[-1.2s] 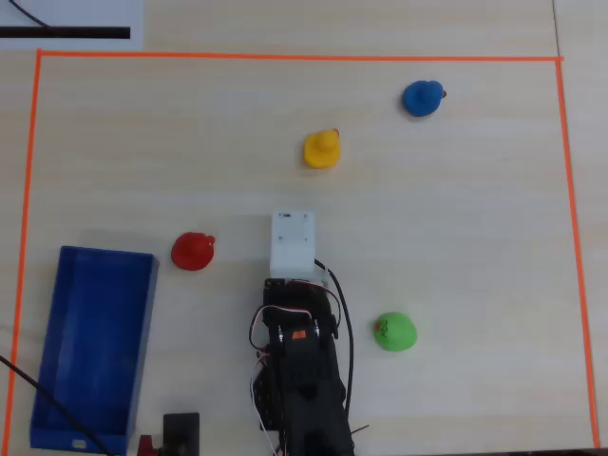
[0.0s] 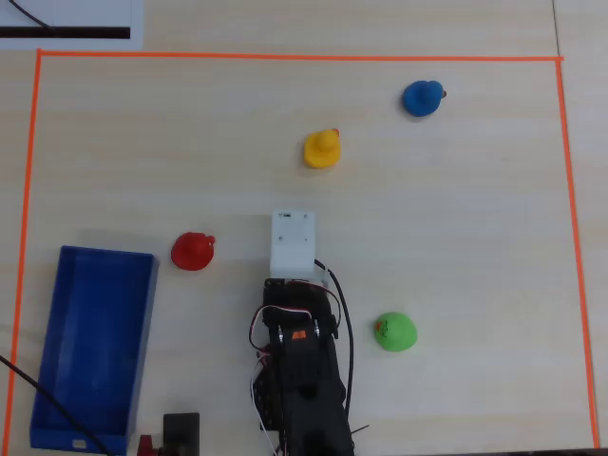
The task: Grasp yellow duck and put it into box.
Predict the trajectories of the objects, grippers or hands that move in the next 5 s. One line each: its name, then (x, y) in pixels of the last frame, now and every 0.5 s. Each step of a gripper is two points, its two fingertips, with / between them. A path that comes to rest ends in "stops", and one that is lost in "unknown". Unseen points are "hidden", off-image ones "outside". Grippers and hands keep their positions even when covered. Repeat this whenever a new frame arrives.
yellow rubber duck: (322, 149) (322, 149) (322, 149) (322, 149) (322, 149) (322, 149) (322, 149) (320, 154) (309, 177) (297, 200) hidden
gripper: (290, 284)/(288, 284) (290, 284)/(288, 284) (290, 284)/(289, 284) (294, 255)/(294, 255) (301, 171)/(297, 170) (336, 112)/(316, 99) (348, 138)/(328, 123) (334, 149)/(310, 134) (345, 149)/(341, 146) (297, 197)/(292, 195) (199, 296)/(193, 297)

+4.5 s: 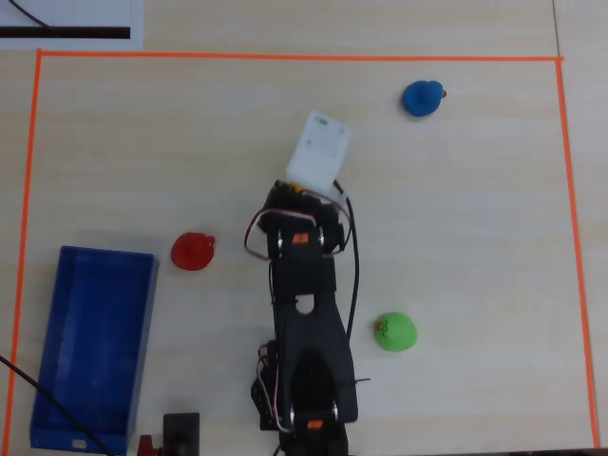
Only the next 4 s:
yellow rubber duck: (297, 200) hidden hidden (74, 336) (102, 330) (124, 326) stops
gripper: (297, 197)/(292, 195) (199, 296)/(193, 297) (113, 335)/(107, 336) (79, 328)/(70, 331) (88, 302)/(51, 311) (214, 202)/(214, 202) (291, 270)/(291, 270) (292, 283)/(292, 283) (291, 284)/(291, 284)

